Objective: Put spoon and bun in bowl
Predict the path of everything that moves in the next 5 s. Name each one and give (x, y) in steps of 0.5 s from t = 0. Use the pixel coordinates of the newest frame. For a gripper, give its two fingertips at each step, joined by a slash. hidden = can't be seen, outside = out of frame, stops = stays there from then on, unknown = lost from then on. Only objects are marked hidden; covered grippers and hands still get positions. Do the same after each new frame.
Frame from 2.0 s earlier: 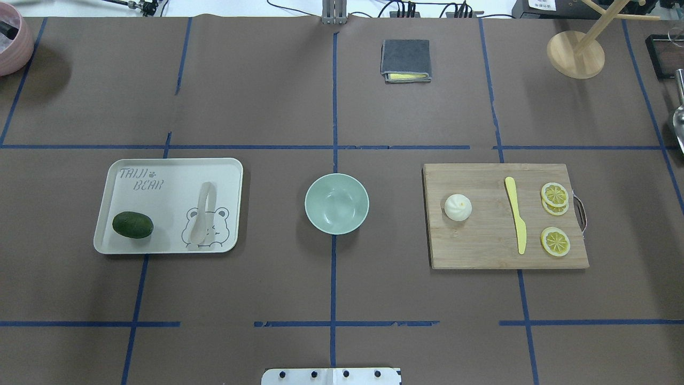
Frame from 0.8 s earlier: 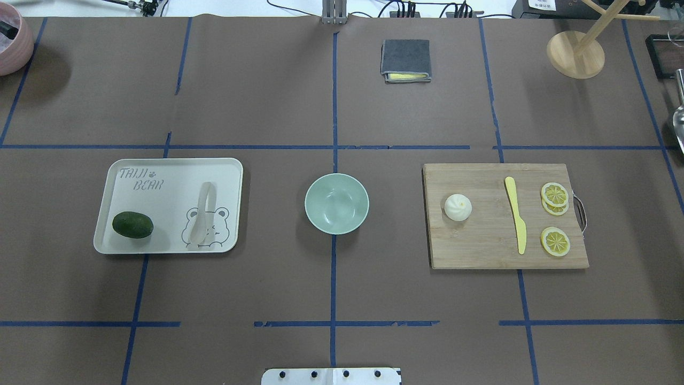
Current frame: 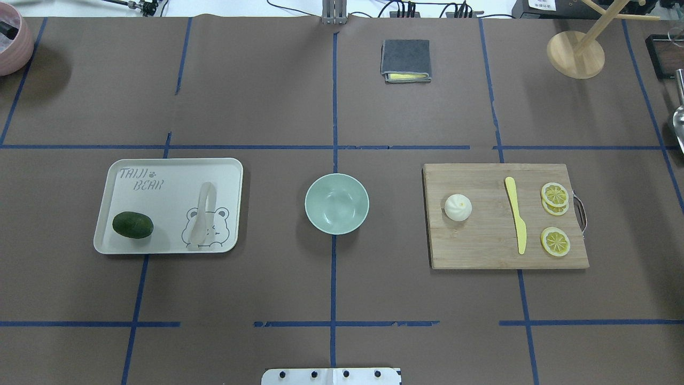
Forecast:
white soup spoon: (201, 217) (201, 217) (201, 217) (201, 217) (201, 217) (201, 217) (201, 217) (202, 216) (203, 215) (231, 208) (281, 200)
robot's left gripper: outside (60, 114)/(92, 129) (150, 156)/(185, 159) (191, 184)/(221, 183) (197, 194)/(225, 193) (195, 194)/(221, 193) (196, 194)/(220, 193) (204, 194)/(214, 194) (208, 191)/(216, 190) (240, 179)/(248, 178) (286, 177)/(293, 173)

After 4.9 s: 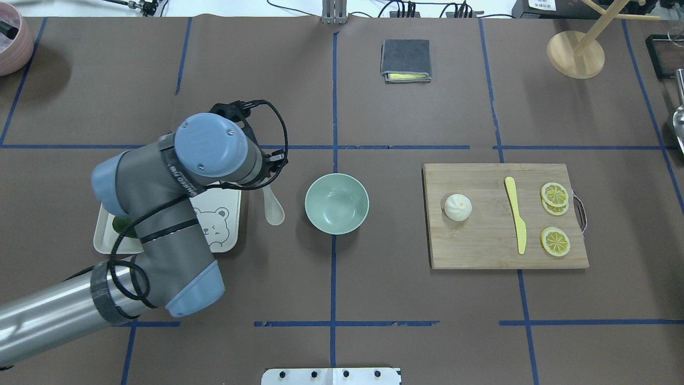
white soup spoon: (270, 200) (329, 200) stops
robot's left gripper: (279, 177)/(286, 173) (315, 184)/(321, 180) (315, 189)/(328, 182) (270, 181)/(309, 177) (130, 91)/(174, 112) outside outside outside stops
robot's right gripper: outside outside outside outside outside (608, 138)/(645, 130) (518, 169)/(558, 163) (475, 207)/(516, 199) (454, 210)/(487, 203) (455, 212)/(480, 206) (451, 211)/(471, 207)

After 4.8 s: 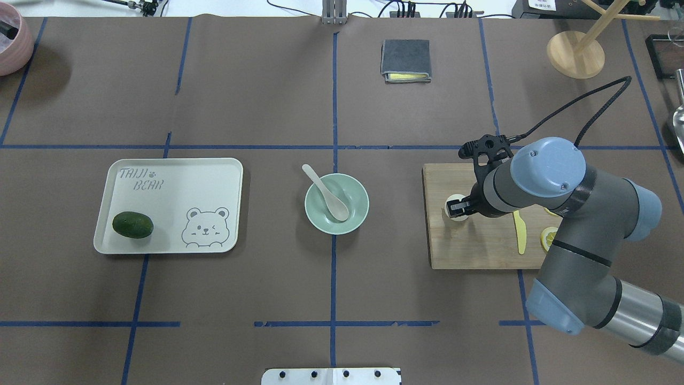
white bun: (457, 207) (457, 207) (456, 207) (433, 200) (382, 193) (340, 197) hidden (343, 199) stops
robot's right gripper: (454, 212)/(476, 207) (451, 211)/(468, 207) (453, 211)/(466, 208) (437, 203)/(440, 202) (382, 189)/(385, 188) (338, 199)/(340, 199) (333, 201)/(343, 201) (356, 167)/(393, 163) (482, 105)/(522, 93) (643, 116)/(683, 98) outside

